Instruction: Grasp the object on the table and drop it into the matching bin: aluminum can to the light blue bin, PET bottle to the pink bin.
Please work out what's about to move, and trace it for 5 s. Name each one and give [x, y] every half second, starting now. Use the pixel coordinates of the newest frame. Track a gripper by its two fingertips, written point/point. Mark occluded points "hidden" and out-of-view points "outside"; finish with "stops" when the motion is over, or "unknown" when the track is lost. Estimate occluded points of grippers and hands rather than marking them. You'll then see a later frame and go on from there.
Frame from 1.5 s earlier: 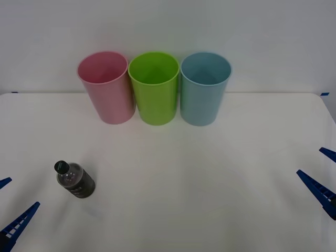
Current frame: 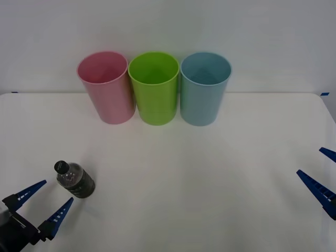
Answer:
dark PET bottle with black cap: [76, 180] [76, 180] [76, 180] [76, 180] [67, 182] [57, 185] [32, 173] [31, 128] [37, 93] [44, 61] [62, 45]
left gripper: [46, 181]/[72, 198] [58, 173]/[84, 191] [68, 166]/[94, 182] [72, 167]/[94, 179] [66, 169]/[85, 179] [56, 171]/[74, 180] [32, 159]/[50, 167] [32, 115]/[48, 121] [38, 82]/[55, 87] [45, 52]/[62, 57] [60, 37]/[78, 41]

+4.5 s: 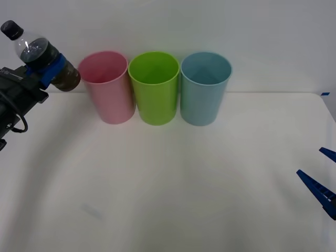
dark PET bottle with black cap: [45, 59] [63, 44] [77, 33] [89, 43] [101, 66] [112, 88] [114, 95] stops
left gripper: [46, 50]/[62, 55] [61, 36]/[79, 40] [74, 27]/[91, 30] [80, 24]/[99, 27] [81, 24]/[104, 27] [82, 24]/[110, 27] [75, 34]/[101, 38] [47, 55]/[73, 61] [21, 92]/[43, 101] [0, 131]/[15, 145] outside

